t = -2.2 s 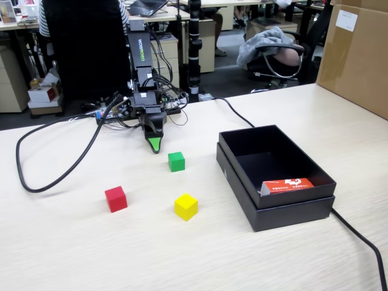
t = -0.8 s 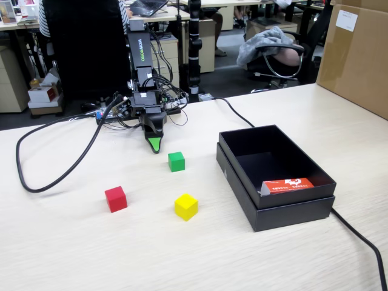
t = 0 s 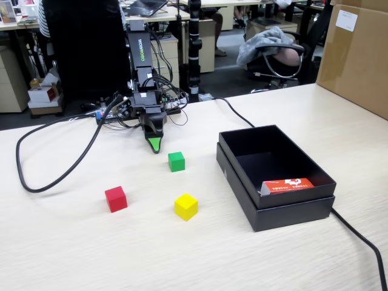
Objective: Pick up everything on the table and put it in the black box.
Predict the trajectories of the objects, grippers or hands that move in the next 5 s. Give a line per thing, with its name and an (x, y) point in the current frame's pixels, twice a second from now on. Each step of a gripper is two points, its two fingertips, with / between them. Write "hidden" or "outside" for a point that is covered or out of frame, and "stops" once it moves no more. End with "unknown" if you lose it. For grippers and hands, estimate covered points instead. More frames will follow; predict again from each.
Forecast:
black robot gripper: (156, 152)/(155, 136) (156, 152)/(155, 136) (156, 152)/(155, 136) (156, 152)/(155, 136) (156, 152)/(155, 136) (156, 152)/(155, 136) (156, 146)/(155, 135) (155, 127)/(155, 124) (156, 105)/(157, 103) (161, 114)/(164, 115) (169, 136)/(172, 145)

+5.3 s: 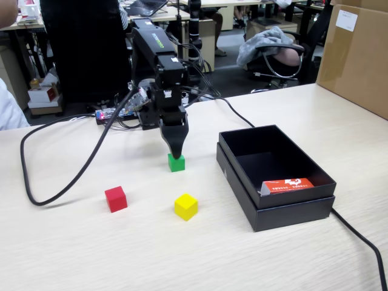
green cube: (176, 162) (176, 162) (176, 162) (176, 162) (176, 162) (177, 160) (188, 135) (226, 108) (249, 134) (267, 156) (269, 160)
black robot gripper: (172, 147)/(176, 158) (176, 156)/(184, 169) (175, 157)/(183, 173) (175, 158)/(183, 175) (175, 160)/(183, 177) (176, 156)/(181, 169) (186, 133)/(194, 142) (222, 106)/(238, 110) (245, 131)/(260, 136) (262, 148)/(279, 152) (248, 128)/(272, 125)

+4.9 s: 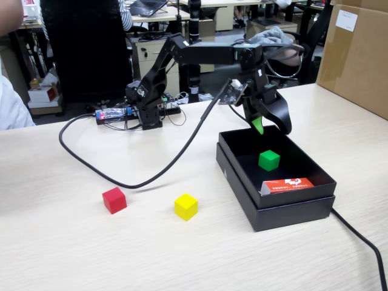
red cube: (115, 200) (115, 200) (115, 200) (115, 200) (115, 200) (115, 200) (114, 199) (114, 197) (114, 178) (143, 134) (182, 113)
black robot gripper: (261, 134)/(287, 133) (195, 106)/(212, 95) (170, 114)/(180, 110) (145, 121)/(148, 125) (122, 141)/(119, 152) (112, 173)/(107, 189) (115, 188)/(111, 206) (115, 192)/(113, 208) (116, 174)/(114, 190) (142, 131)/(145, 143) (179, 113)/(189, 121)

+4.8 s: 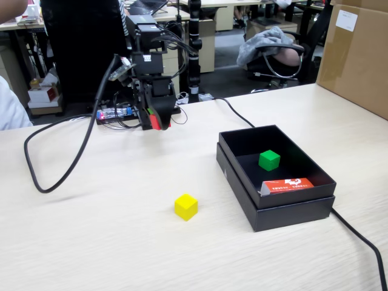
red cube: (160, 120) (214, 104) (236, 139) (249, 161) stops
black robot gripper: (158, 119)/(164, 129) (210, 103)/(226, 109) (232, 136)/(247, 145) (242, 157)/(260, 167) (230, 146)/(252, 151) (208, 125)/(225, 124) (181, 122)/(192, 122) (168, 135)/(175, 138) (177, 168)/(183, 177) (182, 194)/(190, 207) (183, 202)/(191, 218)

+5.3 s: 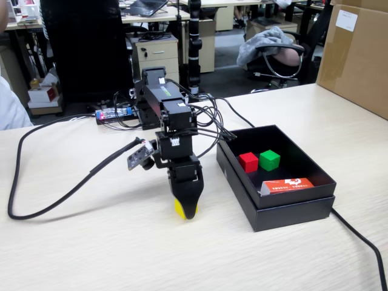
yellow cube: (186, 207) (183, 167) (181, 131) (205, 106) (241, 126) (255, 163) (260, 180) stops
black robot gripper: (184, 203)/(190, 218) (181, 164)/(187, 177) (178, 129)/(185, 140) (201, 106)/(213, 112) (236, 125)/(252, 131) (247, 155)/(265, 162) (241, 155)/(266, 158) (193, 112)/(208, 100) (167, 122)/(170, 112) (159, 132)/(158, 119) (158, 150)/(156, 138)

